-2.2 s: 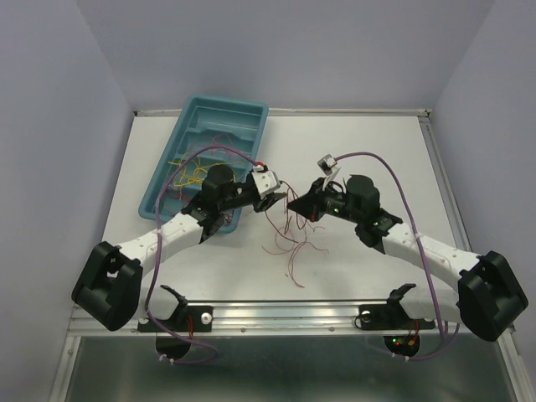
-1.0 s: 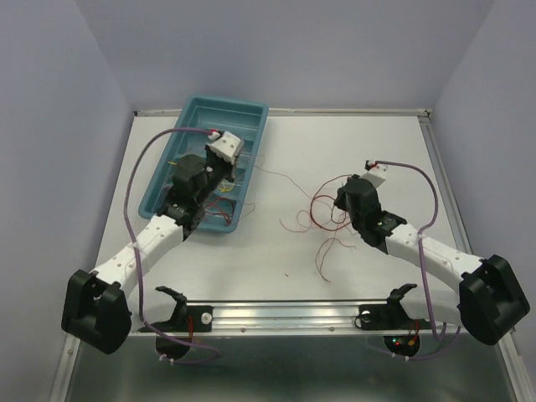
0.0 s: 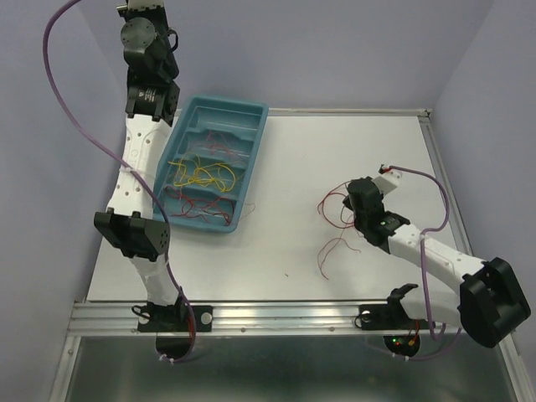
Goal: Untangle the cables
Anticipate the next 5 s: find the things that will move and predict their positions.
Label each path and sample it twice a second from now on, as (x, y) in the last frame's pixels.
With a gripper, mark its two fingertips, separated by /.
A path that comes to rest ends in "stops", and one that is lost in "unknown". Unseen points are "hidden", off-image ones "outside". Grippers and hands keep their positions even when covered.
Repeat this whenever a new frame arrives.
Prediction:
thick red cable: (338, 205) (338, 205) (338, 205) (338, 205) (338, 205) (338, 205) (312, 210) (299, 219) (290, 233) stops
long thin pinkish-red cable: hidden hidden (202, 119) (219, 143) (225, 149) (223, 149) stops
thin red cable: (335, 246) (335, 246) (335, 246) (335, 246) (335, 246) (335, 246) (332, 246) (330, 247) (325, 250) (323, 248) (321, 247)
robot's left gripper: outside (156, 33)/(156, 33) (189, 84)/(189, 84) (222, 112)/(222, 112) (227, 148)/(227, 148) (218, 133)/(231, 141) (264, 132)/(280, 147) (272, 176)/(283, 194) (281, 174)/(288, 193) (280, 176)/(287, 199) (284, 187)/(289, 205)
robot's right gripper: (354, 190)/(354, 190) (354, 190)/(354, 190) (354, 189)/(354, 189) (354, 190)/(354, 190) (353, 190)/(353, 190) (347, 192)/(347, 192) (309, 196)/(309, 196) (294, 206)/(294, 206) (285, 219)/(285, 219) (291, 208)/(291, 208) (284, 217)/(284, 217)

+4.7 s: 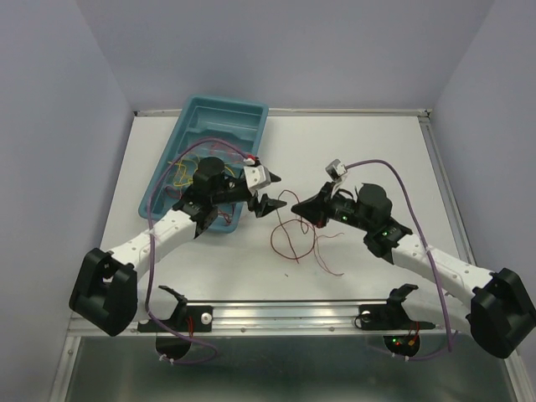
thick red cable: (293, 228) (286, 236) (280, 214) (268, 206) (273, 187) (252, 173) (227, 168) (204, 160) (189, 143) (184, 157) (192, 189)
thin red cable: (322, 247) (320, 246) (312, 228) (299, 212) (318, 189) (330, 182) (335, 188) (339, 192) stops
robot's left gripper: (281, 180)/(287, 203) (287, 195)/(287, 195) (274, 176)/(274, 176) (260, 167)/(260, 167) (263, 148)/(263, 148) (192, 37)/(192, 37) (175, 68)/(175, 68) (173, 114)/(173, 114) (144, 70)/(144, 70) (139, 98)/(139, 98) (168, 142)/(168, 142)
robot's right gripper: (290, 209)/(290, 209) (283, 219)/(285, 214) (286, 214)/(304, 202) (291, 220)/(296, 217) (325, 193)/(325, 193) (342, 190)/(342, 190) stops

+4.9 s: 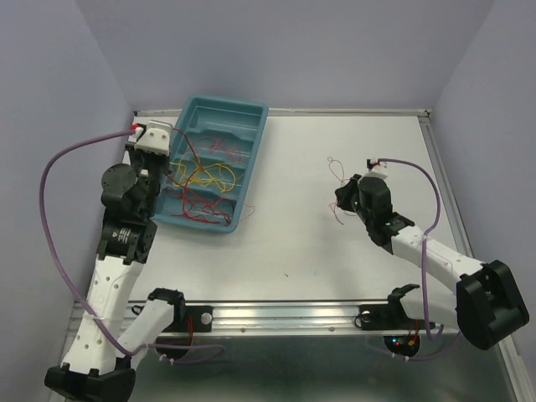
thick red cable: (191, 188) (196, 196) (201, 205) (205, 213) stops
thin red cable: (338, 192) (337, 192) (335, 192) (332, 191) (311, 208) (290, 226) (287, 226) (269, 201) (225, 203) (218, 207) (217, 209)
robot's left gripper: (161, 131)/(161, 131) (163, 168)/(163, 168) (188, 200)/(188, 200) (185, 186)/(195, 202) (188, 157)/(204, 183) (258, 173)/(265, 205) (278, 203)/(278, 203) (265, 174)/(265, 174) (210, 161)/(210, 161) (183, 179)/(183, 179) (189, 212)/(189, 212)
robot's right gripper: (338, 190)/(338, 190) (337, 189)/(337, 189) (336, 190)/(336, 190) (327, 190)/(327, 190) (294, 207)/(294, 207) (279, 222)/(279, 222) (280, 223)/(280, 223) (291, 213)/(305, 199) (308, 204)/(324, 193) stops

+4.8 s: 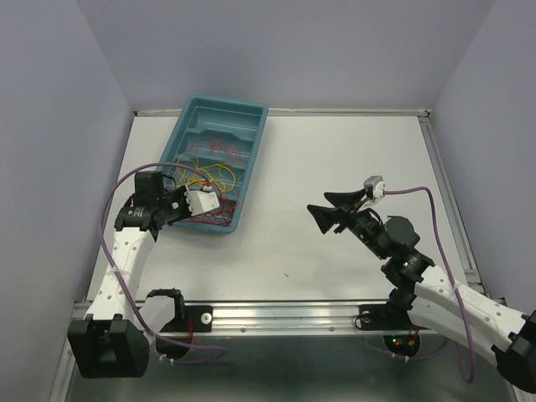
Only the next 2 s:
robot's left gripper: (187, 204)/(187, 204) (191, 207)/(191, 208) (181, 170)/(190, 191) (179, 166)/(202, 187) (165, 163)/(196, 174)
robot's right gripper: (308, 204)/(323, 193) (306, 204)/(321, 194) (304, 206)/(320, 195) (307, 200)/(328, 190) (314, 193)/(337, 186)

